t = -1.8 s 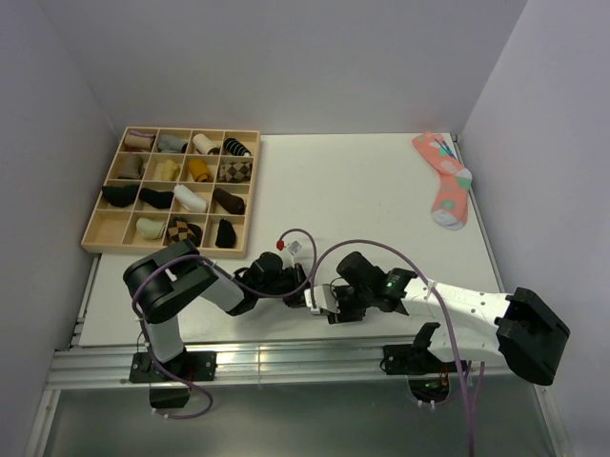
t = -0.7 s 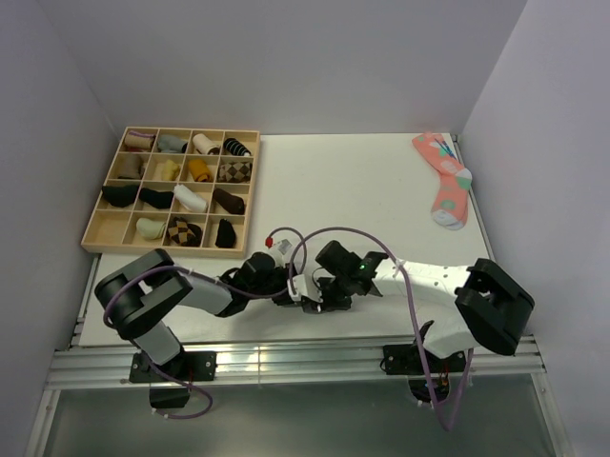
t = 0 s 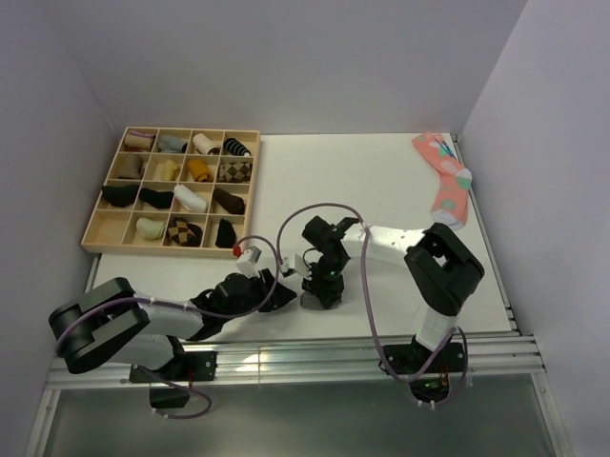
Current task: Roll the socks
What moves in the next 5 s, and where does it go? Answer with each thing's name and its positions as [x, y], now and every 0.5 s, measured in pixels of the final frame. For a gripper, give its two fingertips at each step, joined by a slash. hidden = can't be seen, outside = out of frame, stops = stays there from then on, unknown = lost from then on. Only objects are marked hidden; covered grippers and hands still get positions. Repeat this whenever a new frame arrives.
grey rolled sock: [317, 301] [317, 299] [323, 300] [324, 300] [324, 300] [326, 299] [329, 295] [335, 294] stops
robot's left gripper: [289, 294]/[295, 294] [299, 299]/[307, 301] [307, 293]/[316, 295] [305, 293]/[314, 297] [308, 294]/[317, 298] [318, 295]/[318, 295] [323, 292]/[323, 292] [325, 290]/[325, 290] stops
robot's right gripper: [326, 306]/[326, 302] [325, 306]/[325, 304] [327, 307]/[328, 305] [327, 307]/[328, 305] [327, 307]/[328, 305] [329, 308]/[331, 305] [332, 301]/[335, 295] [335, 278]/[338, 268] [348, 287]/[350, 273] [349, 295]/[350, 282] [346, 294]/[346, 283]

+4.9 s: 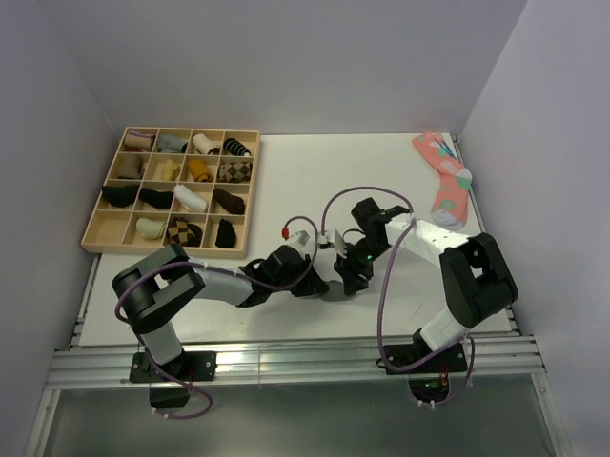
grey rolled sock: [335, 291] [335, 291] [332, 291] [328, 290] [328, 290] [327, 290] [324, 290] [322, 289] [319, 289] [316, 291] [314, 293]
robot's left gripper: [327, 288]/[327, 288] [327, 288]/[327, 288] [316, 289]/[322, 288] [296, 292]/[305, 290] [316, 294]/[325, 291] [319, 302]/[329, 296] [317, 299]/[325, 290] [319, 295]/[326, 286] [315, 295]/[322, 286] stops
robot's right gripper: [346, 294]/[346, 282] [346, 294]/[347, 290] [343, 294]/[345, 291] [338, 294]/[340, 293] [336, 294]/[339, 293] [335, 295]/[337, 294] [333, 295]/[335, 294] [331, 296]/[333, 295] [327, 295]/[328, 294] [324, 301]/[324, 301] [322, 304]/[323, 303]

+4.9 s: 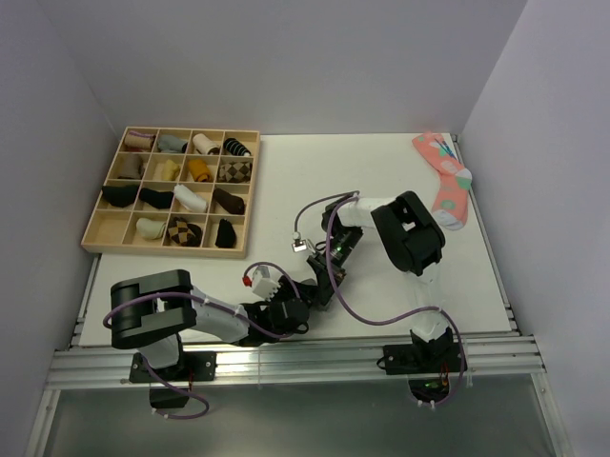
grey rolled sock: [314, 293] [314, 294] [314, 296] [307, 290] [298, 281] [255, 242] [172, 203] [137, 207] [126, 210] [122, 214] [117, 222]
robot's left gripper: [310, 295]/[317, 287] [313, 294]/[318, 287] [316, 292]/[318, 291] [311, 292]/[312, 291] [303, 288]/[304, 288] [257, 238]/[258, 237] [168, 198]/[169, 196] [131, 204]/[132, 202] [118, 209]/[119, 207] [112, 210]/[112, 209] [108, 214]/[108, 213]
robot's right gripper: [322, 304]/[323, 303] [323, 305]/[323, 304] [322, 308]/[323, 307] [320, 296]/[324, 291] [334, 269]/[342, 263] [344, 256]/[351, 249] [344, 246]/[350, 238] stops

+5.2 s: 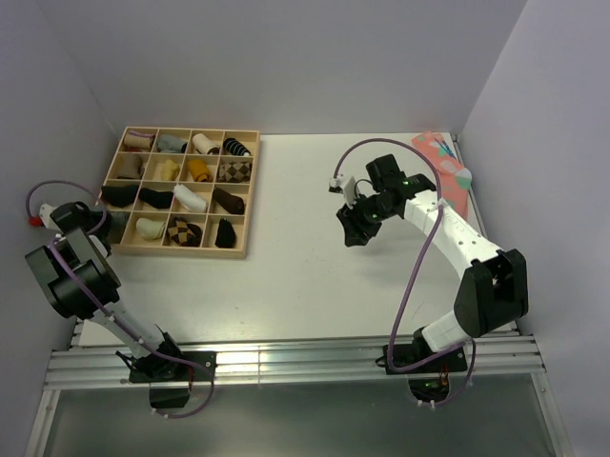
grey rolled sock: [115, 225] [113, 228] [113, 230] [113, 231] [113, 232] [111, 235] [110, 237] [110, 238] [109, 238] [109, 238] hidden
robot's left gripper: [106, 216]/[106, 214] [103, 223]/[103, 221] [104, 230]/[105, 229] [105, 233]/[105, 232] [105, 236]/[105, 233] [106, 243]/[108, 235] [107, 246]/[110, 236] [107, 247]/[110, 235] [104, 246]/[108, 230] [82, 224]/[88, 197] [197, 175]/[225, 158]
robot's right gripper: [346, 244]/[352, 234] [345, 246]/[350, 236] [345, 248]/[350, 238] [347, 254]/[353, 244] [349, 255]/[355, 245] [350, 255]/[355, 244] [350, 254]/[356, 244] [351, 254]/[356, 244] [351, 255]/[357, 245] [353, 250]/[360, 237] [371, 222]/[395, 204]

